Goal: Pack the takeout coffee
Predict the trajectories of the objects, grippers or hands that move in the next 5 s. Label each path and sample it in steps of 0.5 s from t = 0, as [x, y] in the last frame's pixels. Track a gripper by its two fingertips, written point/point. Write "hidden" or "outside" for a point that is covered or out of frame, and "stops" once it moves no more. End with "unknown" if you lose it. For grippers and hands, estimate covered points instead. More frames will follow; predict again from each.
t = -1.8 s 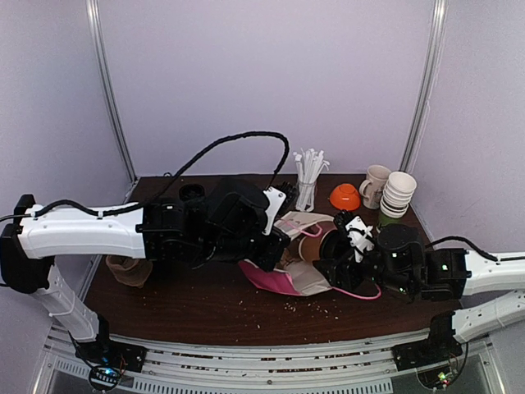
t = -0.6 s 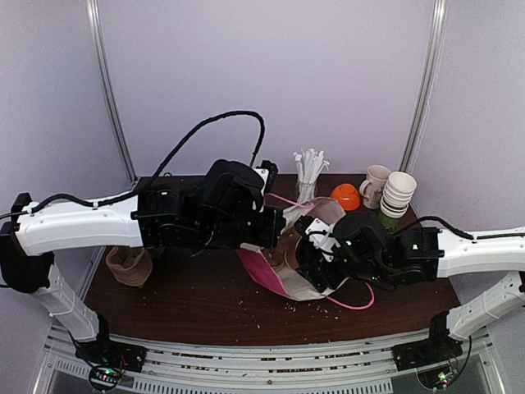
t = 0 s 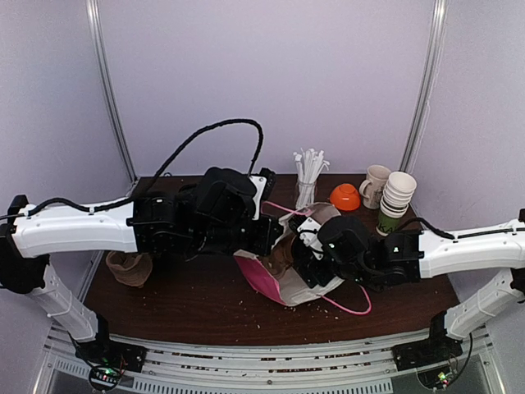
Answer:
pink and white paper bag: [288, 255] [286, 254] [284, 251] [284, 248] [287, 248] [292, 243] [296, 238] [296, 242] [293, 248] [287, 253] [281, 256]
brown coffee cup with black lid: [296, 250] [294, 242] [294, 239] [293, 238] [293, 239] [294, 239] hidden hidden hidden hidden hidden
robot's left gripper: [280, 229]/[281, 230] [281, 227]/[282, 228] [281, 226]/[282, 226] [282, 226]/[283, 226] [285, 222]/[286, 222] [289, 221]/[289, 221] [293, 218]/[294, 218] [291, 220]/[292, 220] [290, 231]/[291, 231] [286, 233]/[287, 233] [280, 235]/[294, 237]
robot's right gripper: [293, 264]/[317, 240] [289, 254]/[316, 235] [285, 249]/[313, 232] [287, 248]/[315, 233] [284, 253]/[311, 237] [292, 242]/[320, 230] [290, 232]/[318, 225] [290, 235]/[318, 227] [299, 247]/[326, 232] [285, 246]/[313, 232] [278, 253]/[304, 238]

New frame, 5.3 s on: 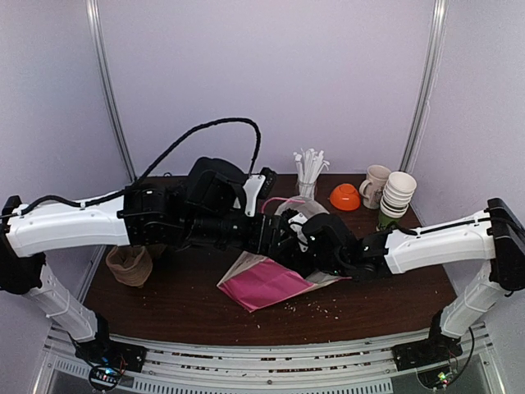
brown coffee cup with black lid: hidden [281, 250] [277, 250] [274, 251] [271, 252] [271, 254] [271, 254] [269, 252] [268, 251] [268, 251] [273, 254]
robot's left gripper: [272, 233]/[296, 238] [236, 221]/[263, 226] [212, 243]/[234, 244] [226, 260]/[243, 261] [235, 266]/[249, 266] [235, 269]/[249, 270] [235, 270]/[249, 271] [234, 271]/[248, 272] stops
robot's right gripper: [278, 259]/[303, 242] [272, 262]/[296, 243] [268, 265]/[291, 246] [262, 265]/[285, 248] [260, 262]/[285, 250] [258, 266]/[283, 255] [255, 265]/[279, 255] [251, 262]/[275, 253] [249, 263]/[273, 254] [249, 265]/[273, 255] [253, 273]/[283, 261]

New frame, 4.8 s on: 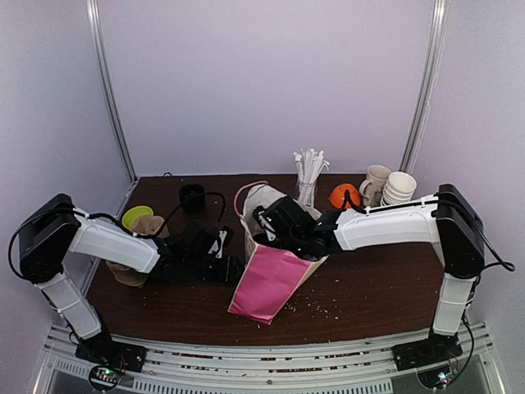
pink and white paper bag: [275, 254] [284, 257] [292, 260] [293, 261] [291, 263] [289, 261] [293, 260] [303, 260] [311, 259] stops
brown coffee cup with black lid: [269, 252] [278, 257] [285, 261] hidden [289, 268] [287, 267] [290, 266] [298, 265] [306, 264] stops
brown cardboard cup carrier: hidden hidden hidden hidden [279, 279] [278, 279] [282, 279] [290, 278] hidden hidden hidden
robot's left gripper: [233, 273]/[246, 274] [234, 276]/[248, 277] [234, 276]/[247, 277] [233, 274]/[247, 275] [232, 273]/[248, 274] [228, 271]/[246, 273] [221, 250]/[242, 252] [202, 213]/[226, 213] [229, 203]/[255, 209] [249, 189]/[283, 202] [265, 203]/[305, 222]
robot's right gripper: [249, 263]/[275, 253] [258, 275]/[288, 263] [262, 266]/[294, 255] [261, 250]/[294, 241] [266, 236]/[300, 227] [275, 225]/[311, 216] [282, 201]/[318, 193] [276, 173]/[312, 171] [277, 168]/[311, 174] [282, 135]/[314, 149] [326, 124]/[360, 139]

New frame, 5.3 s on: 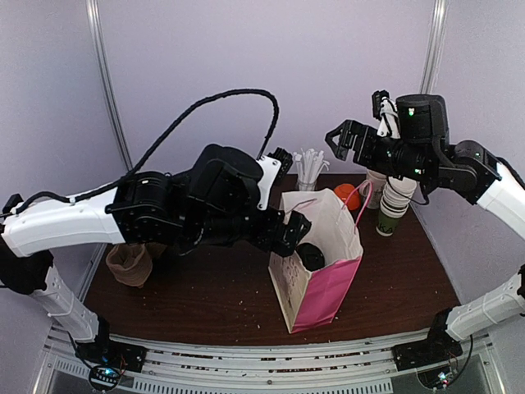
pink and white paper bag: [315, 259] [310, 258] [297, 257] [284, 253] [275, 248] [273, 251] [279, 264] [284, 266] [291, 273] [288, 290] [287, 279]
brown coffee cup with black lid: [308, 263] [306, 263] [298, 261] [290, 258] [277, 252] [274, 253] [282, 261] [281, 262] [283, 266] [287, 275] [292, 274]
brown cardboard cup carrier: hidden hidden hidden hidden hidden [257, 261] [262, 270] [264, 272] [266, 276] [266, 284] [275, 285]
robot's left gripper: [268, 207]/[309, 226] [276, 214]/[299, 225] [275, 210]/[288, 218] [274, 214]/[275, 215] [259, 193]/[260, 194] [262, 211]/[263, 212] [268, 218]/[269, 219] [270, 225]/[271, 226] [276, 239]/[276, 240] [283, 253]/[284, 254] [287, 251]/[287, 251]
robot's right gripper: [328, 136]/[362, 150] [334, 151]/[367, 162] [337, 151]/[369, 161] [333, 154]/[366, 162] [319, 187]/[347, 185] [325, 221]/[346, 214] [333, 209]/[352, 202] [340, 197]/[364, 195] [338, 197]/[364, 195] [338, 205]/[364, 202] [339, 204]/[364, 202]

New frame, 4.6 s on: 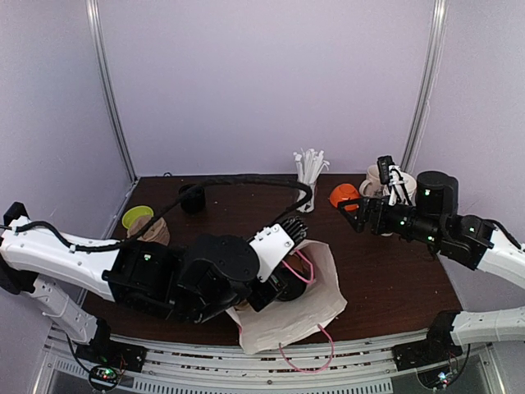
pink and white paper bag: [285, 295] [287, 273] [276, 257] [251, 253] [242, 252] [239, 251] stops
brown coffee cup with black lid: [288, 278] [293, 272] [284, 267] [258, 266] [252, 263] stops
brown cardboard cup carrier: [266, 286] [278, 284] [274, 282] [251, 279] [245, 278] hidden hidden hidden hidden hidden hidden
robot's left gripper: [285, 255]/[285, 256] [286, 241]/[287, 242] [267, 213]/[268, 213] [250, 212]/[251, 212] [236, 208]/[240, 208] [217, 201]/[245, 203] [190, 187]/[226, 190] [168, 187]/[204, 188] [167, 191]/[203, 193] stops
robot's right gripper: [339, 205]/[364, 202] [337, 203]/[363, 201] [337, 186]/[365, 191] [335, 170]/[361, 179] [330, 165]/[350, 173] [322, 151]/[338, 156] [312, 151]/[326, 155] [311, 151]/[321, 153] [310, 155]/[315, 156] [312, 153]/[312, 153] [315, 151]/[315, 151]

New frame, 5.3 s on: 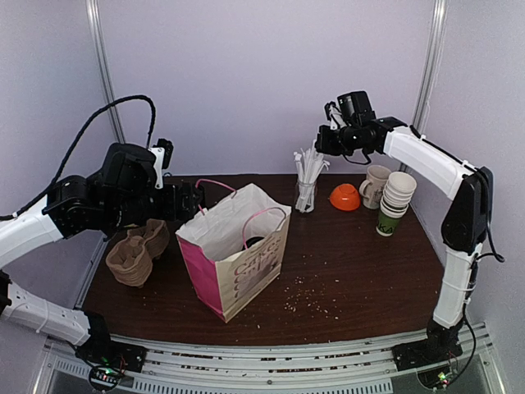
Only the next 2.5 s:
white paper-wrapped straw: [310, 172] [335, 143] [327, 132] [289, 143] [251, 174] [226, 240]
robot's left gripper: [166, 193]/[201, 195] [161, 190]/[196, 191] [147, 182]/[181, 179] [141, 180]/[173, 175] [139, 185]/[170, 179] [140, 191]/[172, 185]
robot's right gripper: [317, 145]/[317, 145] [341, 114]/[341, 114] [344, 97]/[344, 97] [314, 100]/[314, 100] [263, 134]/[263, 134] [224, 209]/[226, 209]

